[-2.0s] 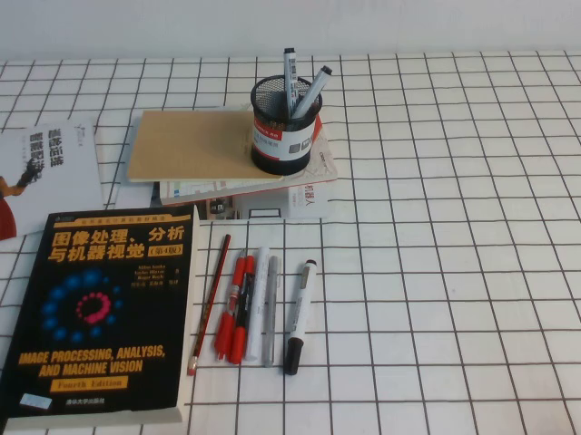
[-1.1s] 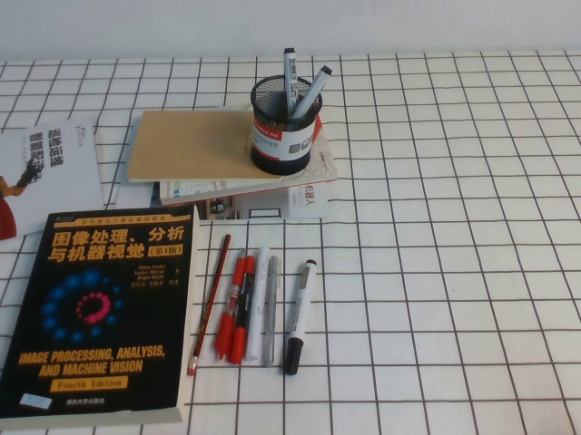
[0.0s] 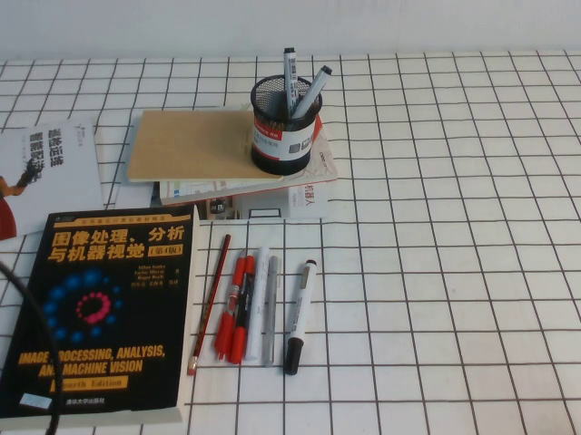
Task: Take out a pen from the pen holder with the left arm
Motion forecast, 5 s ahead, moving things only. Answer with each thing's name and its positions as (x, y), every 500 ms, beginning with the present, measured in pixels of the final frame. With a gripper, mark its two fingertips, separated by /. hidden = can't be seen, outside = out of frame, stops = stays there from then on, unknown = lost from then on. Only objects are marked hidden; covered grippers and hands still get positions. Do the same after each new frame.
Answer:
white marker with black cap: (300, 111) (300, 111) (300, 111) (300, 111) (300, 111) (299, 110) (294, 96) (289, 64) (275, 60) (224, 167) (213, 255)
white marker with black cap: (292, 100) (292, 100) (292, 100) hidden hidden hidden hidden hidden (273, 100) stops
black robot gripper: outside (116, 109)/(158, 112) (239, 59)/(273, 70) (277, 68)/(310, 80) (308, 73)/(341, 85) (316, 74)/(341, 83) (309, 64)/(323, 69) (300, 28)/(314, 32) (281, 21)/(295, 23) (222, 123)/(237, 125) (208, 210)/(224, 212)

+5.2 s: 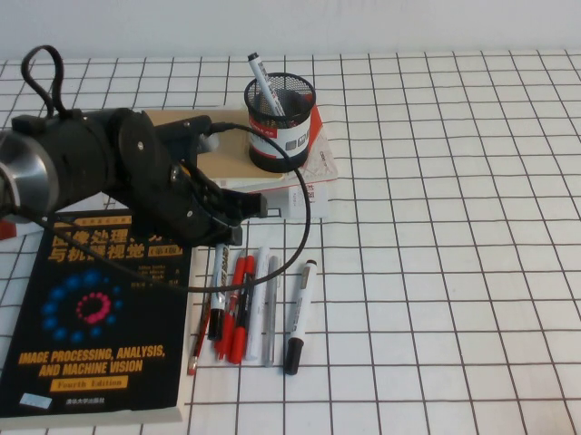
white marker with black cap: (220, 285) (217, 294) (218, 297) stops
black robot gripper: (215, 240)/(231, 242) (213, 254)/(230, 256) outside outside outside outside outside outside outside outside outside

